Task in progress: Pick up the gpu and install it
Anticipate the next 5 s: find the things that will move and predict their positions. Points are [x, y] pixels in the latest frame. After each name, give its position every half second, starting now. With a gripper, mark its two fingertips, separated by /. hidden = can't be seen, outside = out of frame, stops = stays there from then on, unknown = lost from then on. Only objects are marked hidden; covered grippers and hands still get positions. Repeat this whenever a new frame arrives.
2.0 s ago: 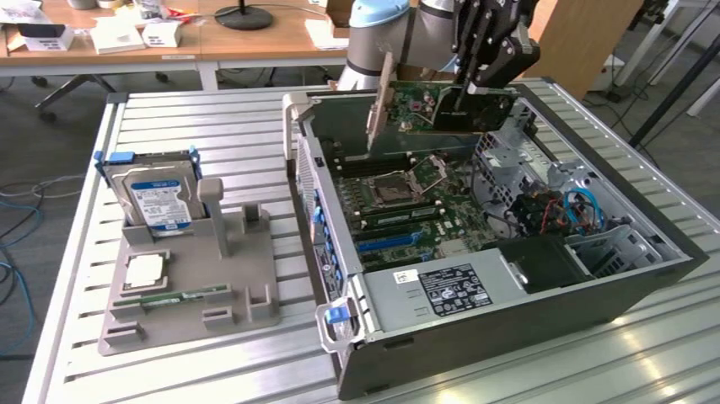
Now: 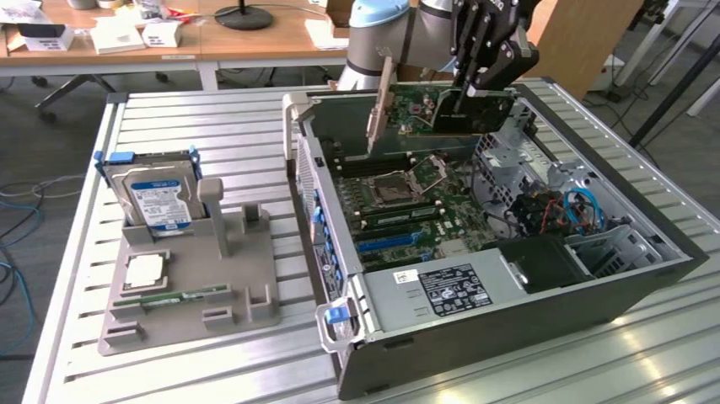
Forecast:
graphics card: [440, 111] [439, 113] [438, 118] [435, 123] [435, 123] [435, 125] [434, 128] [433, 131] [432, 136] [430, 142] [428, 149]
gripper: [454, 107]/[460, 115] [454, 109]/[459, 117] [453, 111]/[459, 120] [451, 117]/[457, 126] [451, 117]/[457, 126] [451, 118]/[456, 126] [451, 120]/[456, 129] [450, 124]/[455, 132] [450, 124]/[454, 133] [444, 132]/[450, 141] [444, 135]/[449, 144]

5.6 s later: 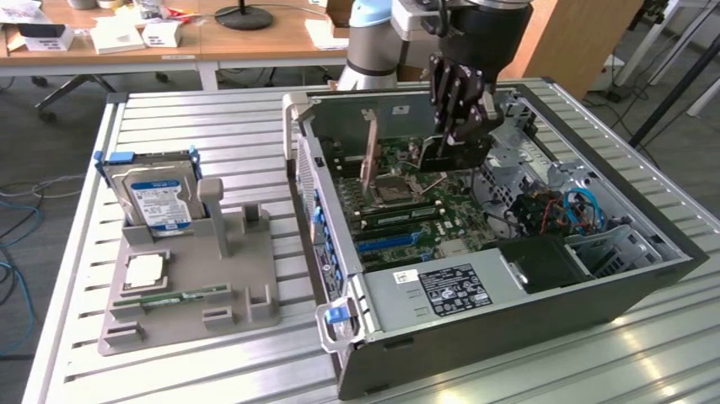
graphics card: [425, 156] [424, 160] [423, 163] [421, 167] [420, 170] [419, 174] [417, 178] [416, 182] stops
gripper: [439, 149]/[443, 157] [437, 152]/[442, 161] [437, 153]/[442, 161] [436, 157]/[440, 166] [434, 163]/[438, 171] [432, 167]/[437, 176] [431, 172]/[435, 181] [430, 174]/[434, 183] stops

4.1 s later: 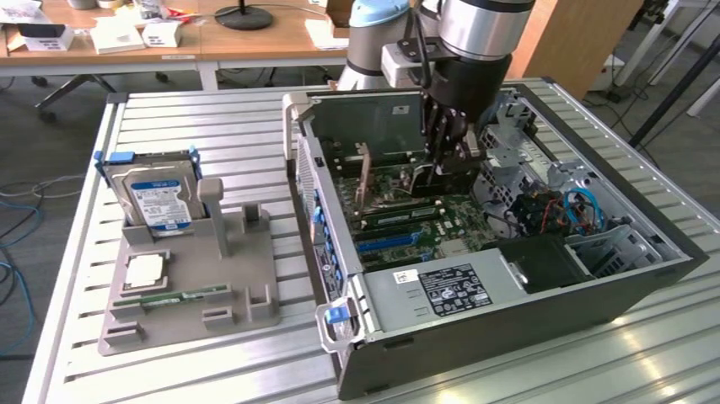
graphics card: [416, 183] [416, 184] [416, 186] [414, 189] [413, 194] [412, 198] [411, 200] stops
gripper: [429, 175]/[434, 184] [429, 176]/[433, 185] [428, 178]/[432, 187] [427, 183]/[431, 191] [425, 187]/[430, 196] [424, 191]/[428, 200] [423, 195]/[427, 203] stops

